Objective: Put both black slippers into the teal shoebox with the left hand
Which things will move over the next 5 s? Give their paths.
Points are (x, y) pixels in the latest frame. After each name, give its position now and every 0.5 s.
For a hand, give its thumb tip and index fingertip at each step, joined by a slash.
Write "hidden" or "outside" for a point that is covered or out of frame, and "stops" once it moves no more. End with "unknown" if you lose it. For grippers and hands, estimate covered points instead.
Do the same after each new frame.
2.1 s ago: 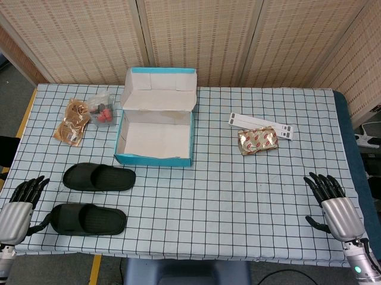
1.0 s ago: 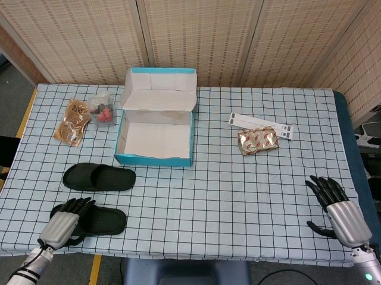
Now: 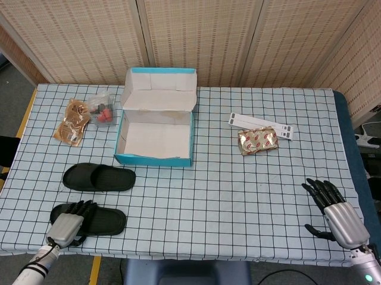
black slipper: (88, 220) (88, 218) (85, 211) (88, 190) (123, 150) (160, 127) (171, 126) (163, 129) (153, 138) (153, 143) (158, 149)
teal shoebox: (157, 120) (157, 120) (157, 120) (157, 120) (157, 120) (157, 120) (157, 120) (157, 120) (153, 121) (152, 124) (158, 129)
left robot hand: (85, 236)/(96, 204) (87, 233)/(96, 202) (85, 227)/(89, 198) (87, 209)/(89, 176) (116, 169)/(120, 134) (153, 144)/(156, 112) (168, 141)/(172, 112) (160, 142)/(165, 115) (153, 152)/(157, 126) (153, 156)/(158, 130) (155, 162)/(166, 133)
right robot hand: (305, 226)/(302, 184) (305, 226)/(302, 185) (304, 227)/(300, 186) (303, 227)/(298, 186) (304, 225)/(300, 184) (306, 223)/(302, 182) (308, 222)/(304, 181) (305, 226)/(300, 185) (304, 228)/(298, 187) (304, 229)/(298, 188) (303, 232)/(296, 190)

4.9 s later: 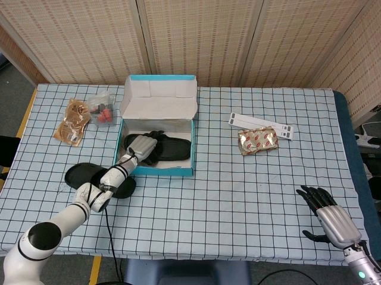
black slipper: (100, 180) (100, 183) (101, 184) (101, 185) (101, 185) (101, 185) (101, 184) (100, 184) (90, 184) (74, 183) (82, 168)
left robot hand: (155, 162)/(165, 132) (155, 163)/(169, 134) (151, 161)/(166, 130) (123, 183)/(142, 148) (93, 200)/(108, 166) (90, 203)/(103, 173) (99, 200)/(111, 171) (100, 199)/(109, 172) (90, 200)/(97, 174) (71, 204)/(78, 172) (83, 187)/(85, 165)
right robot hand: (303, 232)/(296, 190) (302, 233)/(295, 192) (301, 235)/(293, 193) (300, 236)/(292, 195) (300, 238)/(292, 196) (300, 239)/(292, 197) (301, 239)/(292, 197) (301, 238)/(292, 196) (300, 238)/(292, 196) (300, 239)/(290, 197) (299, 240)/(289, 198)

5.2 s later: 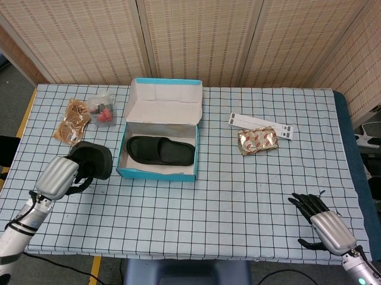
black slipper: (88, 161) (128, 148) (155, 154) (158, 156) (157, 159) stops
left robot hand: (92, 179)/(90, 162) (126, 165)/(130, 148) (153, 170)/(160, 154) (158, 170)/(166, 155) (159, 174)/(168, 159) (162, 177)/(172, 162) (165, 176)/(175, 160) (164, 177)/(176, 160) (161, 180)/(176, 163) (162, 183)/(177, 168) (164, 183)/(178, 168)

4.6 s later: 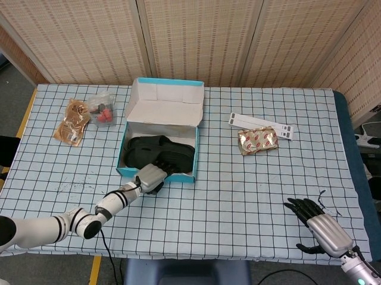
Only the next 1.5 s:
left robot hand: (163, 182)/(178, 168) (164, 183)/(178, 169) (164, 174)/(174, 159) (109, 192)/(120, 164)

